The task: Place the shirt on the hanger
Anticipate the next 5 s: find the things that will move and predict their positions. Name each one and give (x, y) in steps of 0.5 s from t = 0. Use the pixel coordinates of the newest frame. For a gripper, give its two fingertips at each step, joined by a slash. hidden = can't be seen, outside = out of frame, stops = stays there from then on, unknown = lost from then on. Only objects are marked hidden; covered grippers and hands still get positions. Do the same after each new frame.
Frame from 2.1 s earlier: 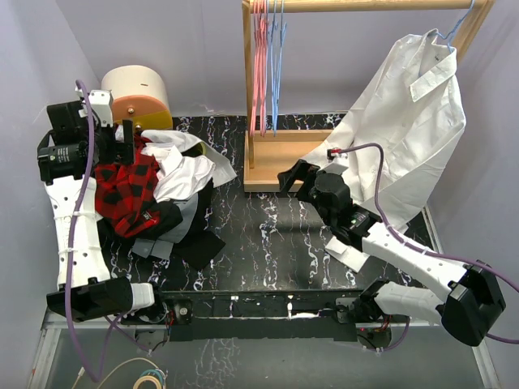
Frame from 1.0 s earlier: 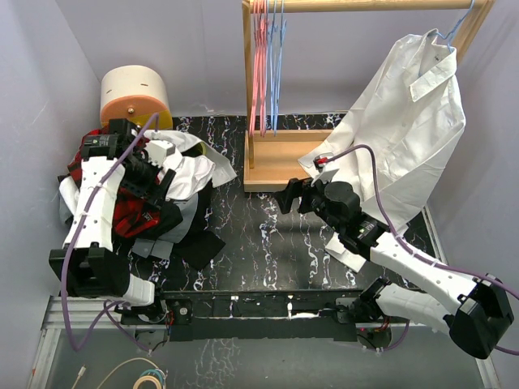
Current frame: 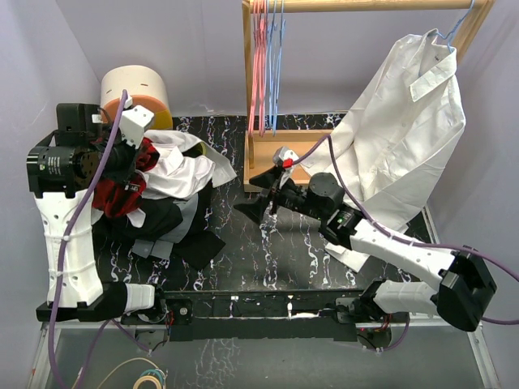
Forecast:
red and black plaid shirt: (116, 173) (120, 183) (125, 190) (120, 182) (121, 182) (127, 180) (127, 180) (126, 180) (164, 150) (169, 154) (169, 154)
blue wire hanger: (278, 71) (278, 71) (278, 71) (278, 71) (278, 71) (278, 71) (278, 71) (277, 71) (292, 69) stops
robot's left gripper: (134, 168)/(135, 169) (136, 156)/(142, 160) (135, 184)/(159, 202) (146, 224)/(163, 238) (140, 213)/(141, 214) (130, 194)/(132, 195) (126, 187)/(128, 188) (133, 183)/(135, 185) (127, 150)/(152, 165) (109, 146)/(134, 167) (112, 149)/(124, 162)
robot's right gripper: (234, 203)/(249, 180) (181, 178)/(197, 149) (178, 195)/(189, 166) (198, 211)/(208, 181) (197, 215)/(204, 182) (171, 184)/(173, 148) (147, 184)/(147, 150) (127, 160)/(128, 157) (208, 118)/(210, 118) (212, 128)/(214, 127) (216, 130)/(218, 129)

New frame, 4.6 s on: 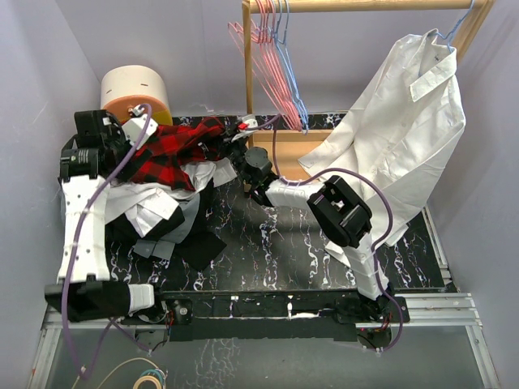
red and black plaid shirt: (169, 154) (169, 154) (167, 153) (163, 147) (153, 135) (133, 104) (130, 86) (180, 120) (216, 178) (227, 219) (229, 218)
blue wire hanger: (289, 71) (293, 70) (295, 70) (295, 70) (295, 70) hidden hidden (280, 71) hidden (277, 70) (277, 70)
robot's left gripper: (107, 147)/(129, 166) (116, 152)/(121, 158) (116, 148)/(126, 158) (126, 153)/(127, 154) (85, 99)/(86, 100) (8, 40)/(11, 40) outside (46, 3)/(48, 3) (153, 169)/(154, 169) (176, 172)/(177, 172) (160, 160)/(161, 160)
robot's right gripper: (213, 128)/(215, 128) (216, 131)/(218, 131) (216, 133)/(218, 132) (216, 134)/(218, 134) (206, 112)/(208, 111) (200, 20)/(204, 19) outside outside (232, 168)/(234, 167) (258, 175)/(260, 175) (234, 187)/(254, 185)

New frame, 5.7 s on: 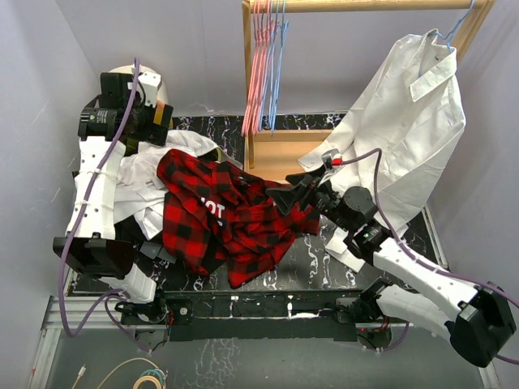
blue wire hanger: (277, 70) (277, 70) (278, 70) (278, 70) (277, 70) (278, 70) (288, 70) (300, 69) (320, 67) (339, 84) (346, 109)
robot's left gripper: (131, 128)/(163, 137) (128, 136)/(162, 143) (127, 150)/(160, 156) (127, 153)/(160, 160) (126, 153)/(159, 160) (124, 152)/(158, 160) (124, 156)/(157, 165) (134, 166)/(161, 177) (156, 167)/(179, 182) (195, 172)/(217, 191) (213, 158)/(241, 174)
robot's right gripper: (267, 188)/(286, 176) (306, 98)/(319, 97) (285, 84)/(301, 85) (280, 84)/(296, 85) (274, 81)/(289, 83) (269, 80)/(284, 82) (278, 90)/(287, 91) (289, 88)/(291, 88) (313, 69)/(315, 69) (326, 94)/(328, 94) (340, 118)/(342, 118)

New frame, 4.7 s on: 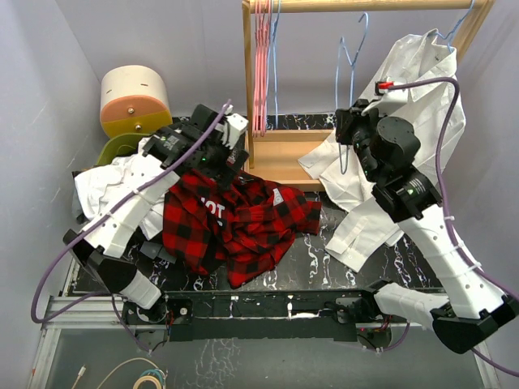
blue wire hanger: (346, 94) (343, 124) (337, 156) (316, 196) (299, 208) (291, 209) (280, 207) (257, 194) (238, 180) (224, 174) (215, 174)
robot's left gripper: (203, 161)/(230, 180) (211, 161)/(234, 174) (221, 171)/(225, 174) (219, 174)/(220, 175) (218, 168)/(219, 169) (216, 167)/(217, 168) (209, 161)/(210, 162) (206, 157)/(207, 158) (205, 153)/(206, 153) (201, 162)/(202, 163) (201, 165)/(202, 166)
robot's right gripper: (338, 109)/(340, 109) (343, 122)/(345, 122) (336, 160)/(338, 160) (310, 211)/(311, 211) (297, 226)/(298, 226) (293, 227)/(293, 226) (290, 224)/(290, 223) (269, 207)/(269, 206) (243, 202)/(243, 201) (230, 191)/(230, 190) (217, 194)/(216, 193)

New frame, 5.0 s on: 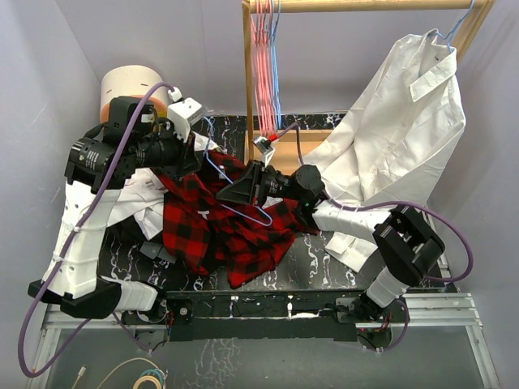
red and black plaid shirt: (225, 212) (227, 217) (226, 217) (224, 216) (223, 216) (223, 216) (220, 218) (216, 218) (213, 219) (208, 224) (205, 226)
blue wire hanger: (214, 174) (211, 181) (214, 188) (214, 188) (213, 189) (213, 190) (211, 188) (209, 185) (208, 182) (204, 189) (203, 189)
robot's left gripper: (201, 166)/(202, 167) (197, 194)/(209, 213) (185, 179)/(197, 197) (180, 154)/(187, 168) (192, 157)/(197, 172) (198, 162)/(202, 174) (203, 183)/(203, 184) (196, 171)/(196, 173) (190, 177)/(191, 179) (187, 182)/(188, 185) (191, 177)/(191, 180)
robot's right gripper: (216, 194)/(216, 193) (213, 200)/(213, 200) (212, 205)/(212, 205) (211, 206)/(211, 206) (211, 208)/(211, 207) (209, 209)/(209, 208) (210, 208)/(210, 207) (221, 200)/(224, 184) (269, 219)/(277, 206) (268, 224)/(272, 216) (253, 215)/(248, 215)

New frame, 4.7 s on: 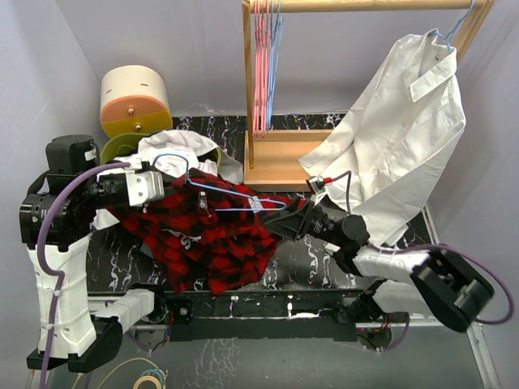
red and black plaid shirt: (206, 227) (205, 224) (205, 223) (207, 222) (206, 219) (204, 216) (204, 216) (207, 228) (208, 232) (210, 231) (212, 228)
blue wire hanger: (203, 193) (204, 186) (203, 181) (197, 180) (196, 174) (195, 166) (195, 166) (199, 192) (203, 202) (206, 202) (208, 197)
robot's left gripper: (189, 183)/(189, 185) (190, 172)/(190, 174) (192, 174)/(192, 177) (184, 174)/(185, 177) (180, 167)/(181, 169) (184, 162)/(185, 164) (182, 155)/(183, 157) (193, 185)/(193, 187) (201, 197)/(201, 199) (205, 192)/(205, 194) (208, 183)/(208, 186)
robot's right gripper: (263, 223)/(261, 218) (252, 209)/(246, 209) (248, 205)/(247, 205) (266, 190)/(266, 190) (273, 188)/(274, 187) (234, 198)/(235, 196) (247, 219)/(261, 198) (272, 226)/(289, 194) (263, 232)/(269, 202) (254, 227)/(255, 205) (242, 216)/(242, 209)

